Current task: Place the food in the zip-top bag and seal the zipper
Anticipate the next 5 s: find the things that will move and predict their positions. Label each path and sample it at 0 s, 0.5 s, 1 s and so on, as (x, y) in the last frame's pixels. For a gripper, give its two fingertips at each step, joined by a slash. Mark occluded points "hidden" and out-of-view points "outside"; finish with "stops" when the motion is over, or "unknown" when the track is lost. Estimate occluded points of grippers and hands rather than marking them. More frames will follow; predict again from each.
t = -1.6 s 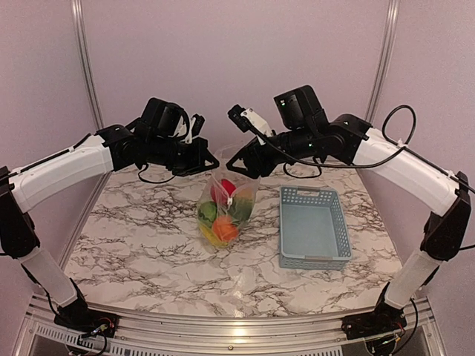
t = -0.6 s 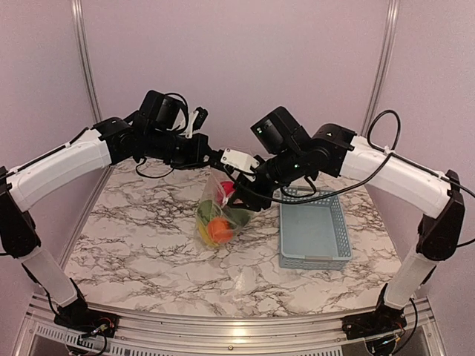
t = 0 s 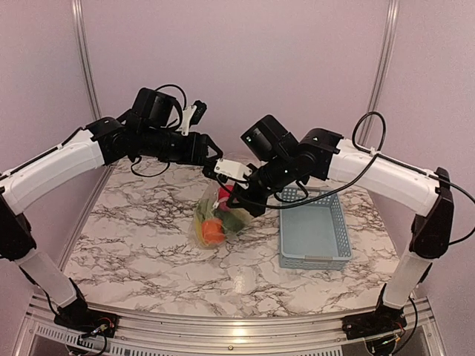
clear zip-top bag: (223, 201) (218, 202) (215, 203) (214, 204) (214, 204) (214, 204) (214, 203) (215, 205) (214, 210) (210, 218) (207, 222)
orange toy fruit: (213, 231) (203, 228) (196, 227) (196, 228) (195, 229) (195, 229) (194, 228) (193, 228) (189, 231) (183, 240) (180, 244)
red toy apple: (229, 197) (225, 200) (223, 202) (224, 203) (224, 205) (224, 205) (224, 204) (225, 205) (224, 210) (218, 218) (217, 221)
green-orange toy mango: (237, 217) (229, 217) (224, 217) (224, 219) (224, 220) (224, 221) (223, 220) (222, 221) (217, 225) (211, 233) (209, 236)
green toy cabbage: (207, 209) (204, 209) (203, 210) (203, 211) (203, 213) (203, 213) (203, 213) (203, 213) (200, 216) (193, 224) (191, 228)
yellow toy banana: (199, 229) (198, 230) (196, 231) (196, 232) (197, 234) (196, 235) (196, 234) (195, 235) (192, 240) (186, 249) (185, 254)
dark green toy avocado: (223, 222) (218, 225) (215, 228) (215, 230) (215, 232) (215, 233) (215, 233) (214, 234) (211, 238) (206, 247) (205, 251)
robot's left gripper: (207, 155)/(221, 155) (145, 157)/(167, 166) (140, 172)/(168, 177) (168, 179)/(177, 190) (185, 178)/(191, 189) (194, 176)/(199, 184) (197, 179)/(200, 184) (200, 182)/(200, 182) (197, 191)/(197, 191) (192, 197)/(192, 197) (189, 196)/(189, 196)
robot's right gripper: (228, 206)/(228, 206) (217, 194)/(217, 194) (211, 189)/(211, 189) (212, 187)/(212, 187) (212, 188)/(212, 188) (209, 187)/(209, 187) (211, 185)/(211, 185) (209, 185)/(214, 179) (203, 181)/(210, 169) (193, 188)/(199, 174) (186, 193)/(189, 183)

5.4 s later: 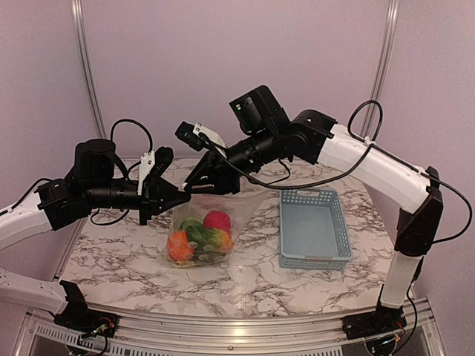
clear zip-top bag: (207, 223) (207, 223) (207, 223) (205, 219) (208, 216) (208, 216) (209, 216) (209, 216) (211, 205) (208, 209) (202, 246)
orange toy fruit: (180, 245) (179, 246) (179, 246) (174, 239) (181, 240) (180, 240) (180, 240) (180, 240) (184, 231) (181, 229) (175, 249)
red toy apple: (217, 222) (216, 224) (216, 224) (215, 223) (223, 222) (223, 224) (224, 223) (224, 224) (226, 216) (224, 217) (218, 242)
green-orange toy mango: (209, 237) (209, 238) (209, 238) (204, 235) (208, 233) (207, 233) (207, 233) (207, 233) (209, 220) (206, 224) (198, 259)
green toy cabbage: (191, 229) (190, 230) (190, 230) (189, 226) (199, 229) (200, 229) (200, 229) (200, 229) (203, 221) (201, 218) (194, 232)
yellow toy banana: (184, 255) (183, 256) (183, 256) (180, 251) (187, 252) (186, 253) (186, 253) (186, 253) (188, 246) (184, 237) (179, 235)
dark green toy avocado: (205, 252) (204, 253) (204, 253) (199, 251) (206, 251) (205, 251) (206, 251) (206, 251) (208, 241) (203, 238) (196, 253)
robot's left gripper: (190, 198)/(190, 198) (189, 195)/(190, 198) (188, 192)/(188, 192) (176, 186)/(176, 186) (170, 181)/(170, 181) (167, 182)/(167, 182) (167, 181)/(167, 181) (168, 181)/(168, 181) (174, 174)/(174, 174) (178, 160)/(178, 160) (162, 175)/(167, 180)
robot's right gripper: (186, 191)/(187, 185) (185, 191)/(185, 188) (186, 191)/(187, 188) (195, 187)/(196, 184) (230, 185)/(231, 184) (255, 190)/(256, 188) (262, 191)/(263, 189) (265, 192)/(266, 190) (261, 179)/(263, 177) (257, 160)/(260, 156) (243, 169)/(250, 161)

